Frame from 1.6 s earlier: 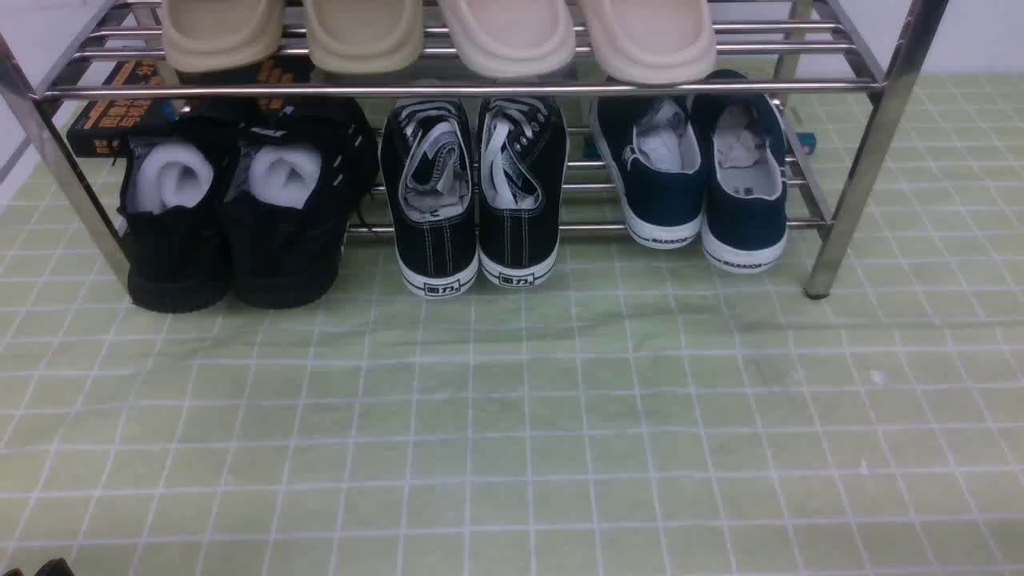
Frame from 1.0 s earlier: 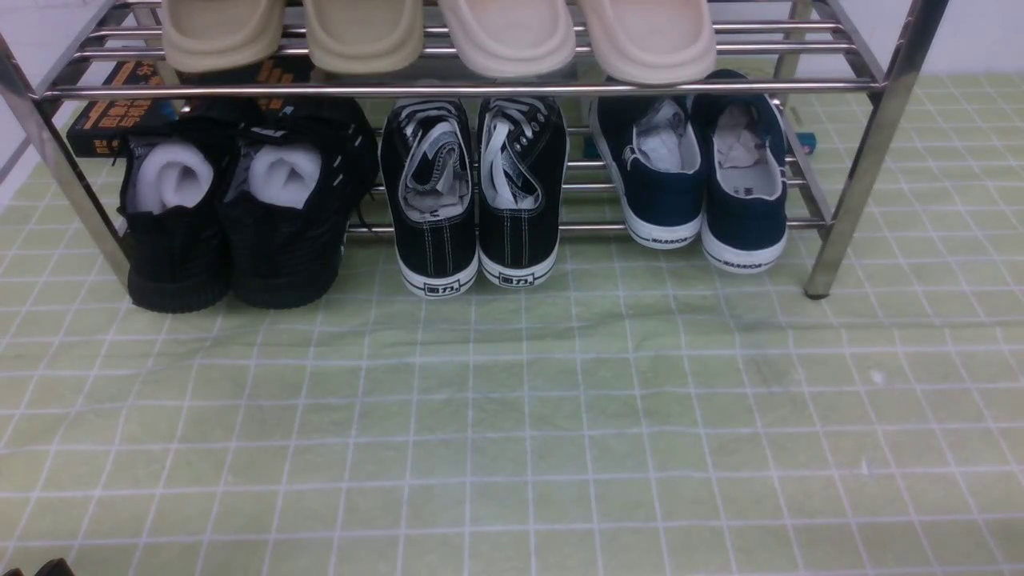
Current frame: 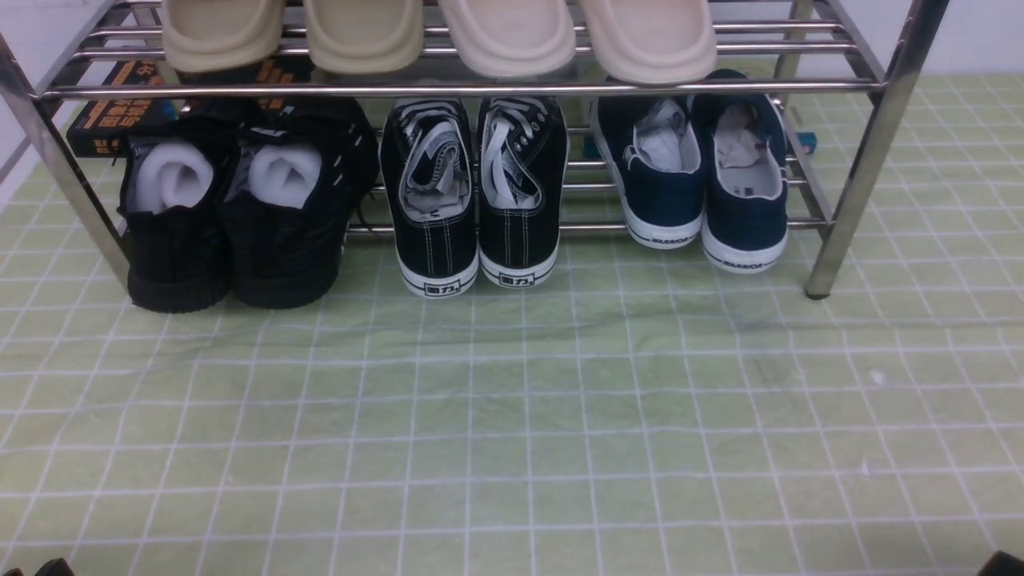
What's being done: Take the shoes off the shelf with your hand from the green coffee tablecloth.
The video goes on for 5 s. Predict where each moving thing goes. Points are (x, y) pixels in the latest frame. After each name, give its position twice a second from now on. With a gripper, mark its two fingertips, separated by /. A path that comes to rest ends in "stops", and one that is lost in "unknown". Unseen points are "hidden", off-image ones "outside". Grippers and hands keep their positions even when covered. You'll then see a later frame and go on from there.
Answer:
navy slip-on shoe: (648, 163) (648, 163) (648, 163) (648, 163) (648, 163) (648, 163) (648, 163) (648, 163) (653, 170) (657, 177) (669, 198)
navy slip-on shoe: (739, 173) (739, 173) (739, 173) (739, 173) (739, 173) (739, 173) (739, 173) (739, 173) (750, 182) (761, 191) (764, 195)
robot's right gripper: outside outside (997, 388)/(1001, 388) (690, 336)/(714, 319) (597, 193)/(644, 165) (614, 161)/(667, 142) (620, 164)/(672, 147) (633, 173)/(678, 160) (664, 173)/(672, 171) (660, 172)/(669, 171) (657, 197)/(666, 195)

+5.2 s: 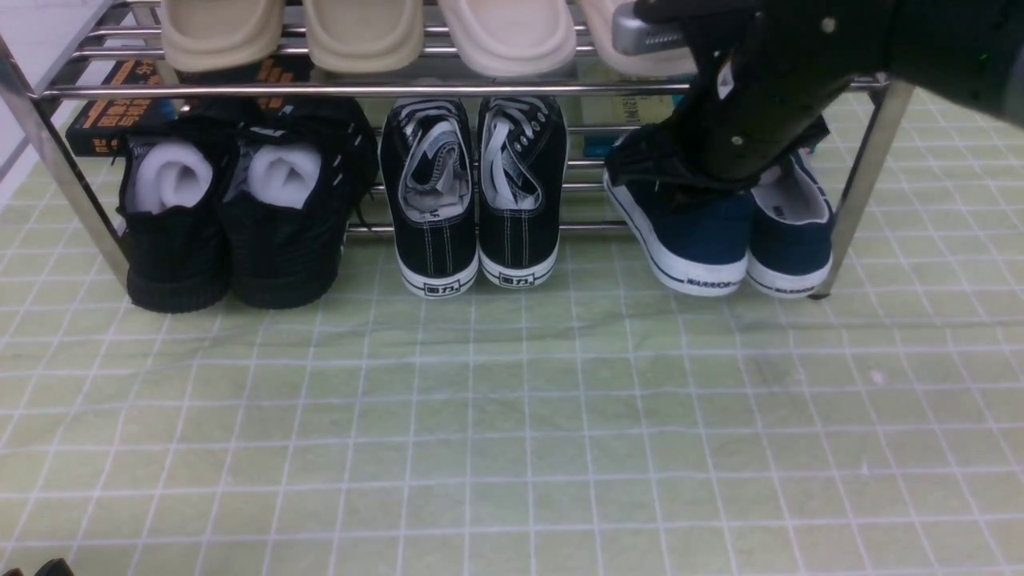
navy slip-on shoe: (675, 211) (693, 259) (680, 317) (602, 371) (525, 426) (516, 442) (510, 450) stops
navy slip-on shoe: (763, 195) (763, 195) (763, 195) (763, 195) (763, 195) (763, 195) (763, 195) (764, 196) (765, 196) (766, 197) (790, 226)
robot's right gripper: (669, 195)/(677, 194) (683, 225)/(693, 222) (660, 286)/(671, 280) (507, 424)/(518, 419) (490, 446)/(500, 441) (484, 452)/(494, 447) (419, 491)/(491, 458) (679, 263)/(680, 263) (736, 219)/(781, 198) (730, 224)/(761, 207) (767, 246)/(771, 244)

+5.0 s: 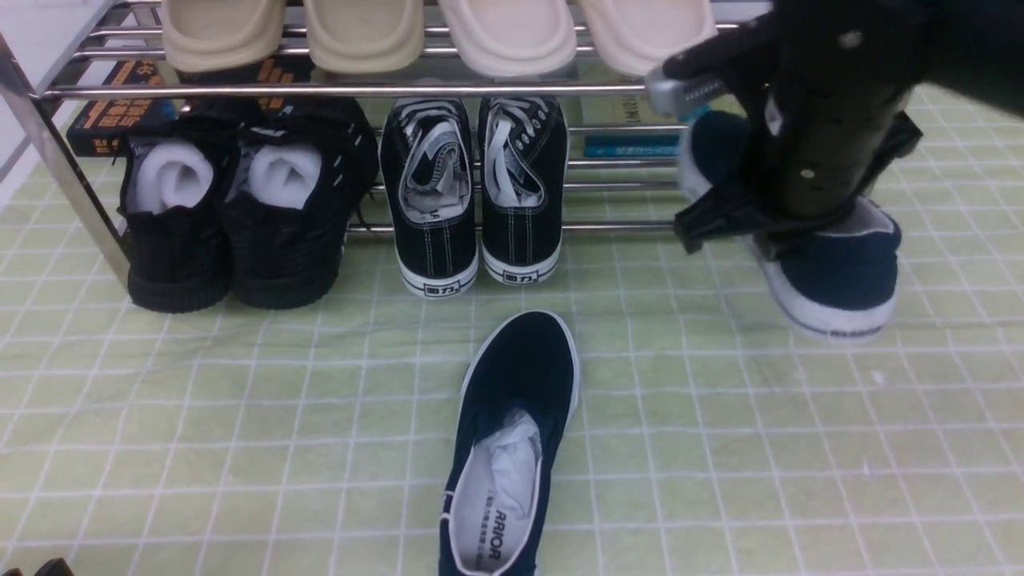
navy slip-on shoe: (790, 226) (704, 384) (661, 415) (684, 411) (677, 419) (659, 430) stops
robot's right gripper: (767, 246)/(771, 244) (698, 441)/(703, 440) (632, 442)/(637, 441) (657, 422)/(665, 421) (619, 454)/(629, 453) (576, 515)/(635, 504) (629, 333)/(650, 317) (973, 429)/(973, 429) (833, 507)/(833, 507) (838, 553)/(840, 551) outside

